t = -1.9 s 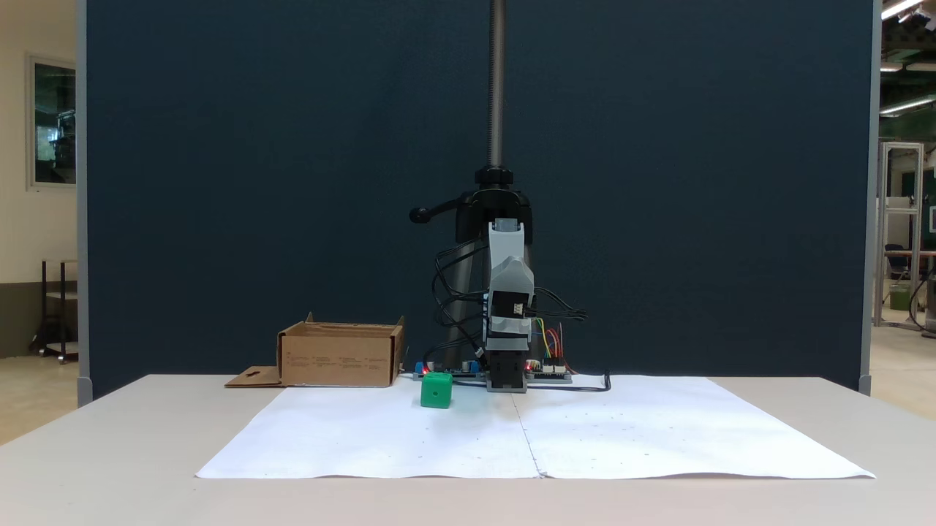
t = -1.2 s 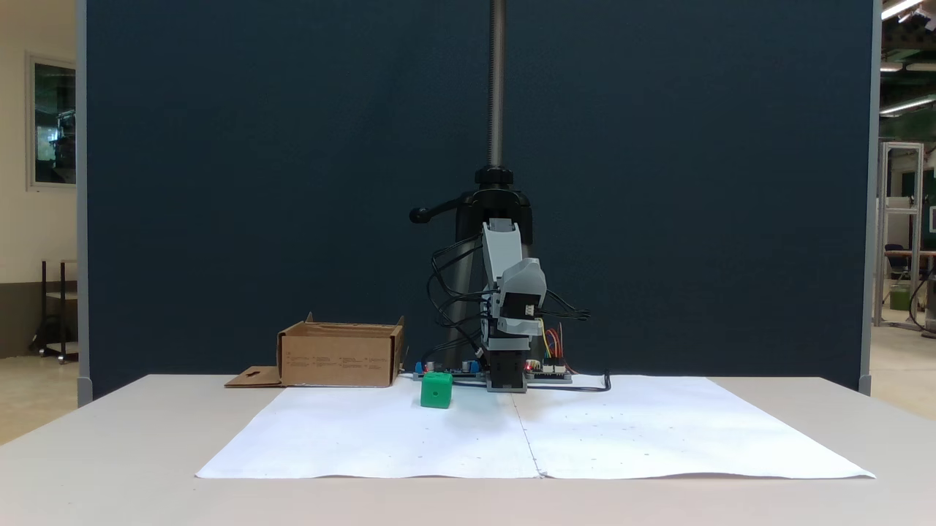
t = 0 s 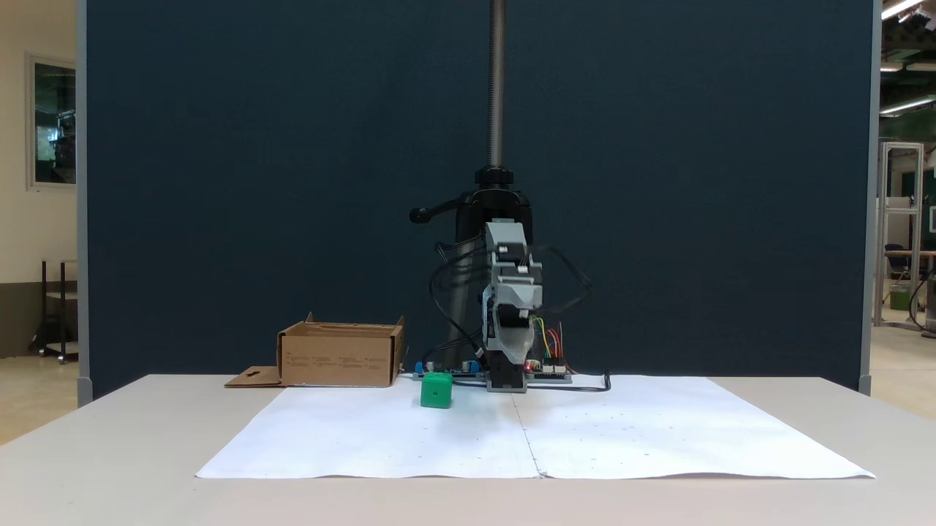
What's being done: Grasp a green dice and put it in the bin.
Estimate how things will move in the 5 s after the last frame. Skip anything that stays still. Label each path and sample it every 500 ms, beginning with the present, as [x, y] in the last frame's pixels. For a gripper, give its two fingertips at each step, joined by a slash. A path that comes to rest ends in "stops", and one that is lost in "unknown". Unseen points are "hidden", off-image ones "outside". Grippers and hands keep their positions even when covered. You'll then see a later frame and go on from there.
robot gripper: [518, 364]/[518, 361] [487, 343]/[490, 341] [451, 342]/[467, 348] [444, 350]/[456, 355] [443, 359]/[452, 361] [442, 368]/[451, 370] [443, 376]/[452, 379] [439, 382]/[449, 384] [433, 386]/[445, 386] [432, 392]/[444, 391] [435, 399]/[445, 397]

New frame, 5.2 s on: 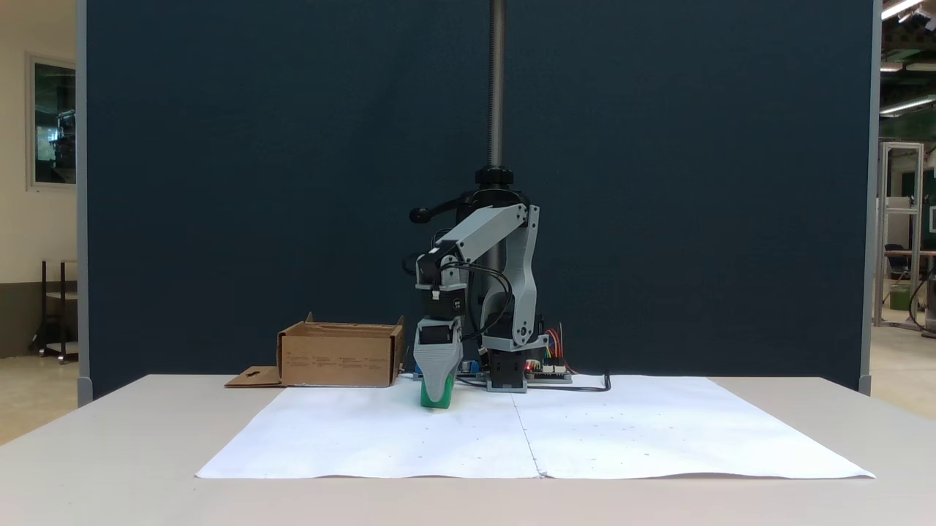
green dice: [436, 390] [436, 390] [436, 390] [436, 391] [436, 392] [437, 392] [403, 358] [360, 317] [327, 286] [329, 301] [330, 311]
robot gripper: [436, 402]/[446, 399] [435, 398]/[446, 398] [431, 399]/[444, 397] [426, 404]/[440, 402] [426, 407]/[439, 403] [429, 409]/[439, 403] [391, 370]/[406, 372] [343, 321]/[366, 333] [305, 285]/[334, 305] [309, 303]/[337, 320] [309, 318]/[339, 330]

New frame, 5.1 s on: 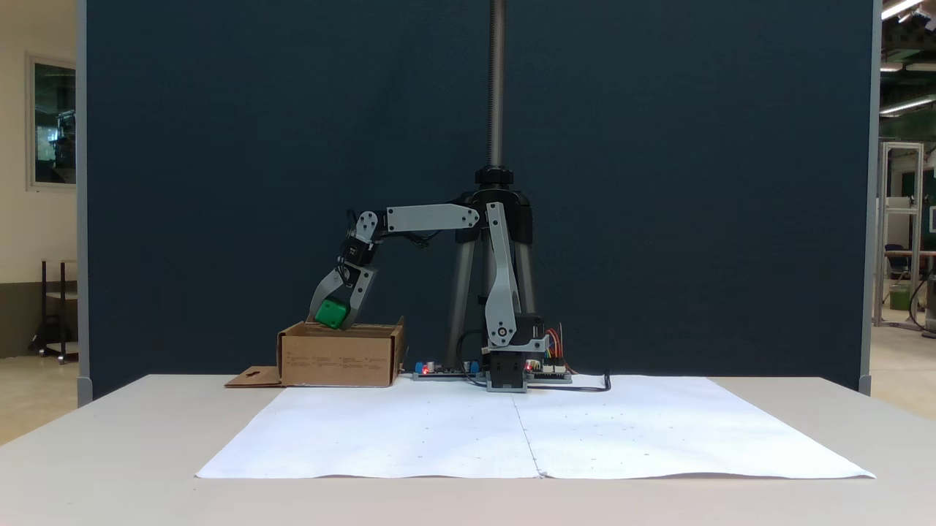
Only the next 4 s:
robot gripper: [309, 321]/[339, 332] [363, 315]/[386, 326] [417, 309]/[433, 321] [471, 302]/[480, 316] [510, 393]/[510, 390] [515, 396]/[513, 394] [515, 351]/[514, 353] [515, 299]/[514, 306] [515, 257]/[515, 267]

